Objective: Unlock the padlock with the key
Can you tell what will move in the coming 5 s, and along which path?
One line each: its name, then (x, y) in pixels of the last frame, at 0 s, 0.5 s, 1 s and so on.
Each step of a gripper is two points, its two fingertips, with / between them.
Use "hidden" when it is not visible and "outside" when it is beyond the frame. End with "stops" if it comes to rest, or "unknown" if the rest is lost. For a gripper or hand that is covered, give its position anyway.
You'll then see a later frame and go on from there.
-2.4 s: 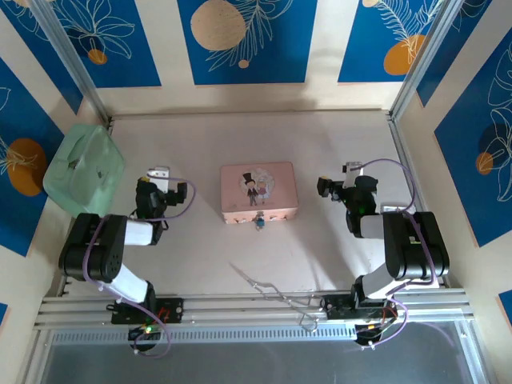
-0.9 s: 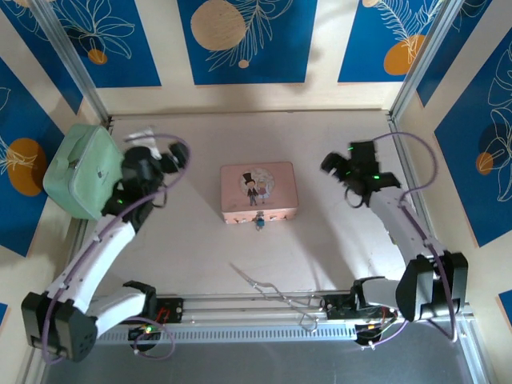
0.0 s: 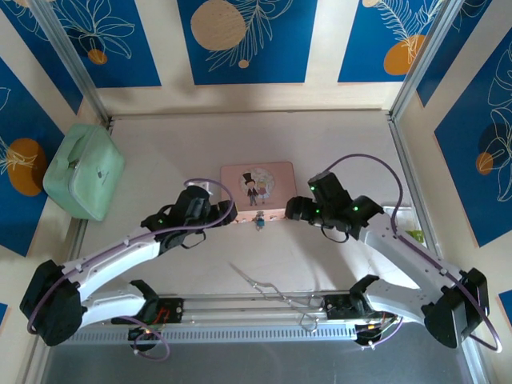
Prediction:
robot's left gripper: (216, 209)/(234, 205) (221, 216)/(236, 211) (227, 216)/(242, 212) (228, 217)/(243, 212) (228, 213)/(243, 209) (214, 217)/(225, 213) (215, 222)/(222, 219) (224, 225)/(231, 223) (227, 225)/(234, 223) (230, 226)/(241, 224) (243, 231)/(250, 231)
robot's right gripper: (289, 212)/(310, 216) (278, 214)/(299, 217) (278, 202)/(299, 206) (274, 200)/(294, 203) (264, 205)/(289, 204) (246, 230)/(269, 226) (247, 225)/(265, 223) (249, 224)/(263, 222) (252, 223)/(262, 221) (253, 223)/(259, 222) (253, 225)/(259, 224)

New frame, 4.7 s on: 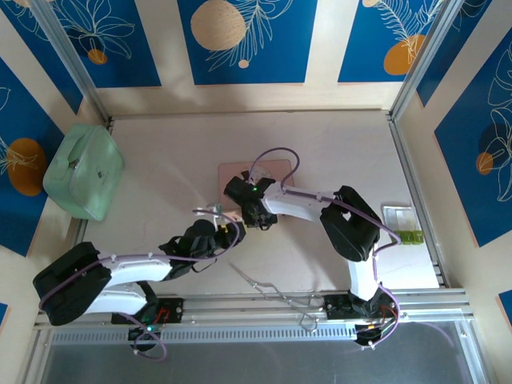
robot's left gripper: (232, 226)/(245, 224) (248, 234)/(255, 234) (254, 231)/(261, 231) (257, 229)/(261, 229) (258, 228)/(259, 228) (259, 227)/(259, 227) (260, 223)/(260, 223) stops
robot's right gripper: (255, 224)/(261, 223) (252, 224)/(258, 224) (252, 224)/(257, 224) (251, 224)/(256, 224) (251, 224)/(256, 224) (246, 220)/(262, 222) (252, 217)/(264, 221) (253, 211)/(262, 214) stops

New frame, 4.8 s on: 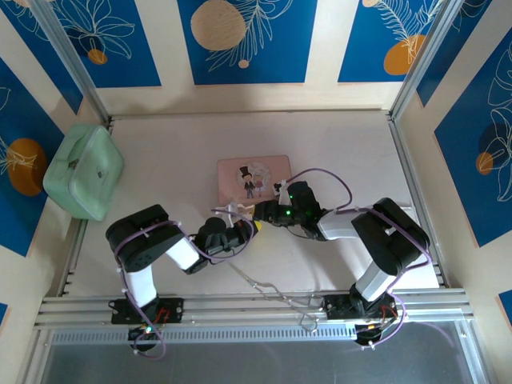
robot's left gripper: (260, 223)/(260, 223) (259, 222)/(259, 221) (254, 223)/(260, 219) (241, 213)/(246, 209) (242, 218)/(247, 213) (247, 217)/(250, 212) (248, 215)/(251, 208) (251, 211)/(252, 208) stops

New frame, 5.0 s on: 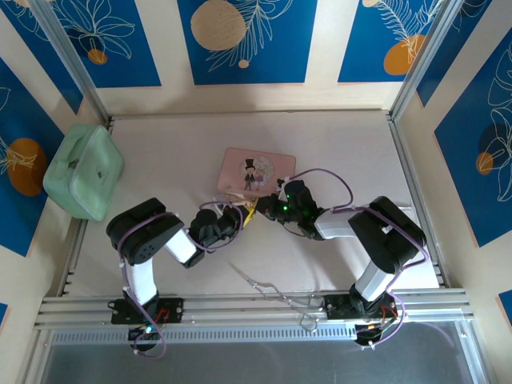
robot's right gripper: (253, 208)/(253, 208) (251, 210)/(256, 215) (250, 208)/(254, 210) (251, 205)/(256, 211) (269, 219)/(276, 226) (262, 221)/(269, 228) (263, 213)/(271, 220) (259, 208)/(265, 215) (257, 207)/(261, 212) (257, 207)/(258, 208) (257, 206)/(258, 207)

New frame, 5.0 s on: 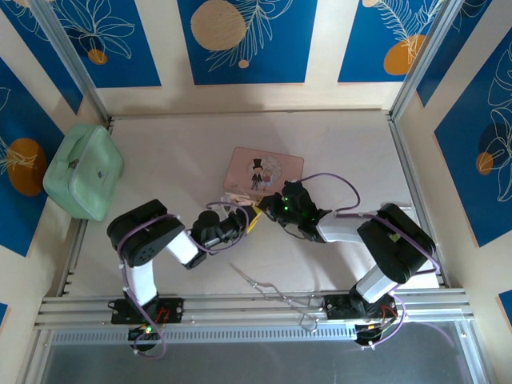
pink tin box: (263, 180) (263, 180) (263, 180) (261, 181) (259, 182) (256, 185) stops
small blue padlock with key: (258, 210) (258, 210) (258, 210) hidden hidden hidden hidden hidden (250, 219) stops
robot's left gripper: (258, 216)/(260, 209) (256, 215)/(258, 211) (257, 215)/(258, 212) (259, 214)/(259, 214) (254, 217)/(254, 217) (257, 221)/(257, 222) (255, 223)/(256, 224) (240, 217)/(264, 222) (219, 205)/(238, 202) (209, 199)/(226, 194) (213, 197)/(229, 192)
robot's right gripper: (257, 206)/(258, 207) (258, 207)/(258, 207) (257, 207)/(257, 207) (258, 207)/(258, 207) (253, 213)/(253, 213) (254, 216)/(254, 216) (255, 218)/(255, 218) (252, 219)/(252, 219) (252, 225)/(258, 229) (273, 219)/(281, 222) (277, 210)/(284, 212)

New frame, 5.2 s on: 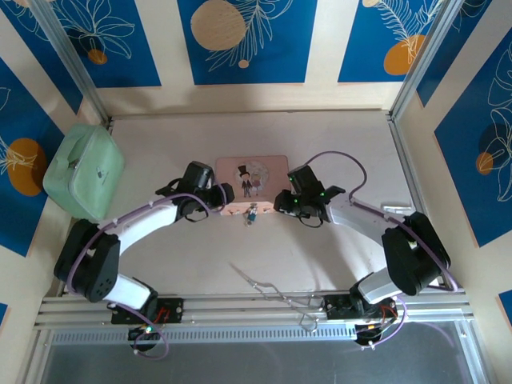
robot's left gripper: (215, 197)/(230, 192) (213, 193)/(229, 189) (206, 197)/(222, 192) (214, 199)/(227, 194) (215, 200)/(228, 196) (211, 200)/(223, 196) (209, 201)/(221, 197) (208, 203)/(219, 199) (203, 208)/(214, 203) stops
robot's right gripper: (276, 206)/(283, 208) (262, 209)/(272, 209) (256, 220)/(269, 220) (247, 224)/(264, 224) (245, 214)/(263, 216) (247, 217)/(265, 219) (251, 217)/(266, 218) (251, 220)/(261, 220) (248, 220)/(259, 218) (252, 220)/(258, 219) (249, 220)/(264, 218)

